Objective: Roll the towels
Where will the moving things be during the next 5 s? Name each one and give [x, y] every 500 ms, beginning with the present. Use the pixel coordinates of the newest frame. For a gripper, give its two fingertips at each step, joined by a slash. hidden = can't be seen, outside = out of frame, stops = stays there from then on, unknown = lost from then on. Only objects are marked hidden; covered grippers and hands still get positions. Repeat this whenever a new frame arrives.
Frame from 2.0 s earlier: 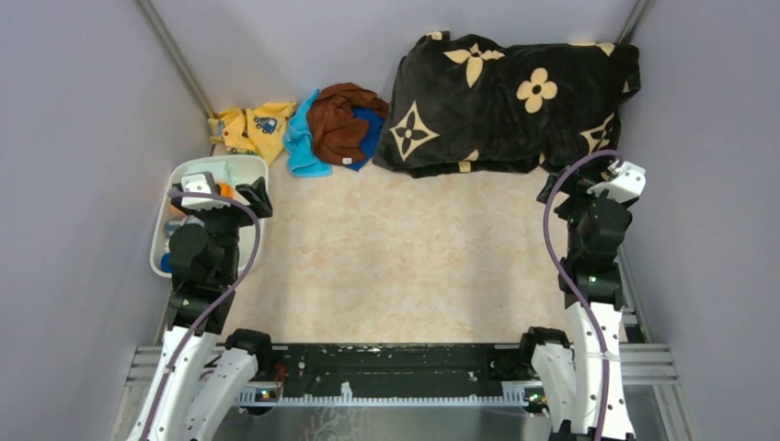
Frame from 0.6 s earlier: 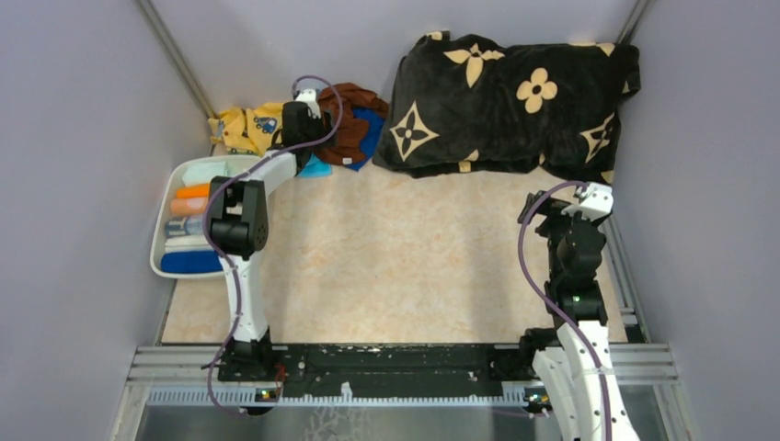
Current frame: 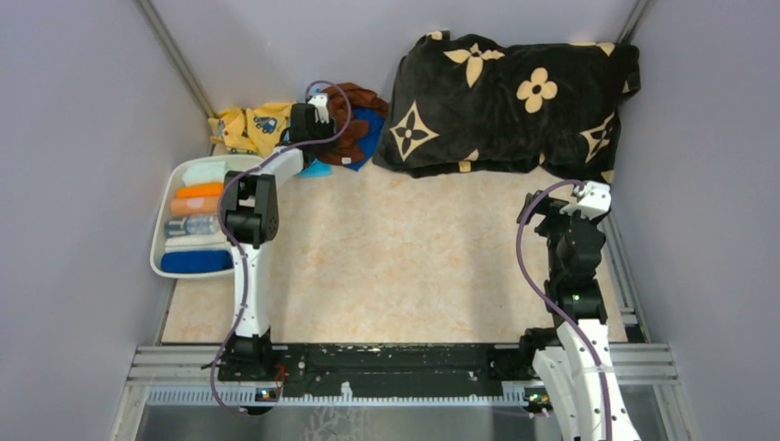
brown towel: [341, 122] [341, 111] [341, 98] [330, 148] [310, 122] [312, 157] [313, 169] [313, 169] [313, 169] [334, 156] [356, 142]
dark blue towel: [360, 136] [360, 136] [353, 136] [344, 154] [332, 140] [346, 144] [346, 144] [346, 144] [346, 144] [340, 147] [334, 151]
robot's left gripper: [322, 140]/[336, 141] [324, 112]/[324, 112] [323, 76]/[323, 76] [286, 124]/[286, 124] [278, 58]/[278, 58] [282, 131]/[300, 133] [311, 150]/[330, 154] [288, 165]/[307, 168] [295, 167]/[303, 169] [295, 147]/[295, 147] [276, 58]/[276, 58]

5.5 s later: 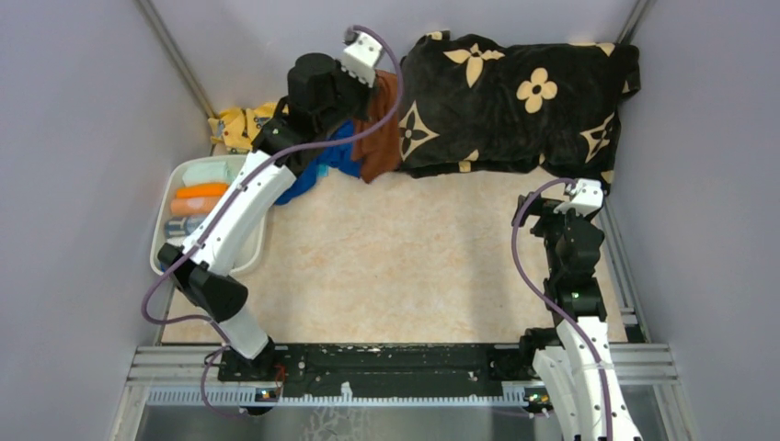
brown towel: [379, 127] [395, 185] [412, 244] [413, 245] [413, 245] [423, 239] [435, 232] [439, 226] [441, 218] [434, 213] [435, 213]
robot's left gripper: [374, 85]/[374, 85] [370, 155]/[380, 163] [340, 211]/[359, 219] [333, 236]/[352, 238] [344, 240]/[360, 241] [354, 236]/[367, 237] [352, 228]/[352, 228] [315, 196]/[315, 196] [322, 203]/[322, 203] [306, 187]/[320, 187] [303, 208]/[319, 206]
robot's right gripper: [522, 195]/[563, 201] [508, 198]/[548, 199] [462, 235]/[489, 234] [458, 266]/[479, 265] [472, 267]/[474, 267] [494, 234]/[495, 234] [506, 222]/[507, 222] [525, 178]/[526, 178] [513, 176]/[516, 176] [508, 197]/[529, 200] [501, 248]/[519, 254]

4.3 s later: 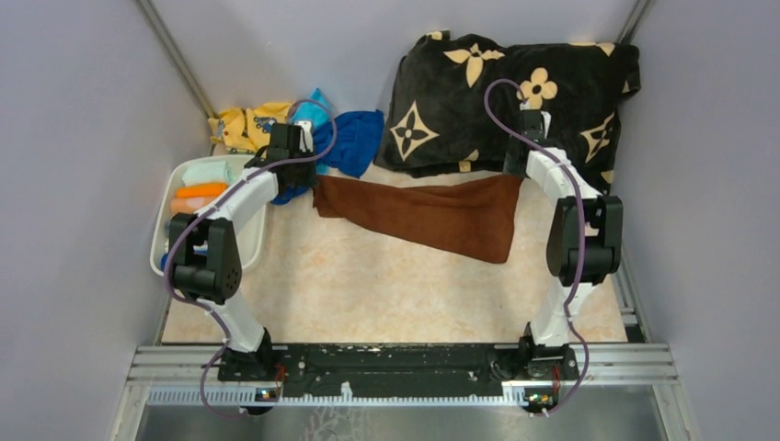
brown towel: [434, 213] [435, 213] [436, 213] [436, 213] [437, 213] [438, 213] [438, 213] [429, 206] [414, 193] [390, 198] [325, 252]
robot's left gripper: [312, 180]/[317, 180] [303, 194]/[320, 193] [303, 214]/[319, 213] [304, 211]/[321, 210] [307, 211]/[324, 210] [311, 215]/[323, 210] [311, 210]/[316, 208] [314, 205]/[314, 205] [283, 160]/[283, 160] [228, 151]/[228, 151] [255, 186]/[255, 186]
robot's right gripper: [513, 173]/[529, 175] [504, 223]/[526, 228] [499, 259]/[515, 267] [499, 258]/[510, 266] [512, 262]/[513, 263] [516, 257]/[516, 257] [515, 257]/[516, 257] [514, 255]/[515, 255] [538, 220]/[539, 220] [560, 192]/[560, 192] [568, 205]/[568, 205]

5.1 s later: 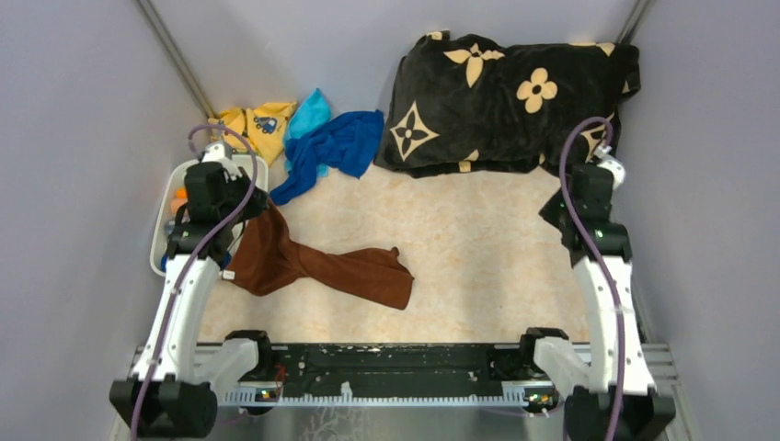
brown towel: [311, 263] [311, 263] [311, 263] [361, 246] [388, 236] [395, 233] [395, 233] [395, 232] [389, 217] [425, 211] [424, 245]
robot's left gripper: [266, 194]/[266, 194] [277, 194]/[277, 194] [277, 195]/[277, 195] [290, 193]/[290, 193] [311, 204]/[311, 204] [315, 210]/[315, 210] [315, 210]/[315, 210] [315, 211]/[315, 211] [302, 190]/[302, 190] [272, 176]/[272, 176] [277, 194]/[277, 194]
robot's right gripper: [549, 206]/[550, 206] [429, 247]/[442, 247] [388, 261]/[400, 257] [437, 230]/[438, 230] [472, 203]/[488, 204] [489, 238]/[503, 241] [488, 239]/[498, 242] [491, 241]/[495, 242] [515, 214]/[515, 214] [555, 189]/[556, 189] [569, 197]/[570, 197]

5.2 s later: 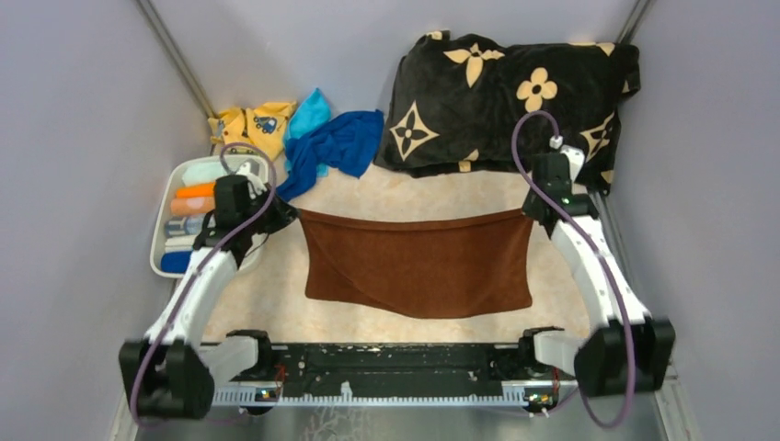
brown towel: [418, 263] [423, 245] [427, 229] [427, 237] [429, 242] [433, 246] [433, 249] [433, 251] [433, 249] [432, 246] [428, 238]
robot's left gripper: [299, 211]/[299, 211] [320, 188]/[320, 188] [319, 189]/[319, 189] [316, 207]/[316, 207] [319, 236]/[319, 236] [322, 244]/[322, 244] [319, 249]/[319, 249] [319, 264]/[322, 261] [317, 231]/[330, 225] [344, 232]/[347, 232] [325, 221]/[329, 219]
robot's right gripper: [538, 208]/[539, 208] [531, 190]/[531, 191] [529, 190]/[530, 190] [542, 217]/[543, 217] [547, 249]/[548, 250] [550, 257]/[551, 257] [554, 260]/[554, 260] [544, 274]/[553, 283] [545, 225]/[560, 237] [523, 228]/[532, 234] [518, 207]/[528, 214]

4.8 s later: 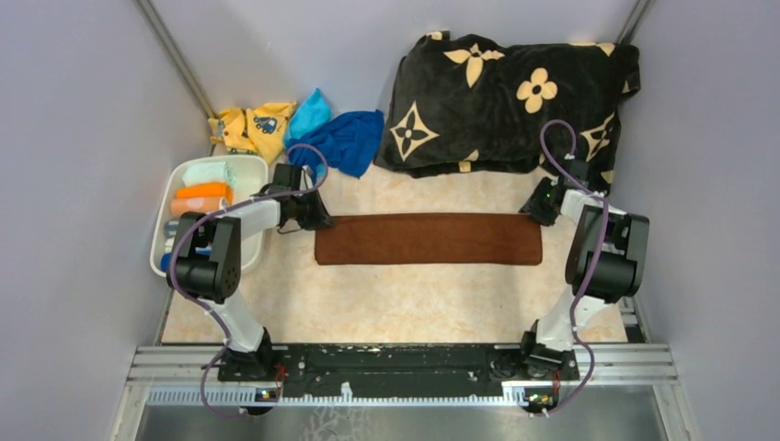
robot's left gripper: [330, 224]/[332, 223] [323, 214]/[333, 210] [329, 255]/[338, 252] [318, 251]/[328, 246] [316, 224]/[329, 221] [328, 241]/[339, 238] [327, 240]/[340, 236] [314, 223]/[333, 221] stops
robot's right gripper: [522, 212]/[531, 218] [511, 206]/[524, 213] [517, 248]/[529, 257] [522, 240]/[536, 251] [521, 226]/[536, 232] [518, 210]/[529, 216] [524, 208]/[540, 215] [528, 232]/[542, 236] [529, 233]/[543, 236] stops

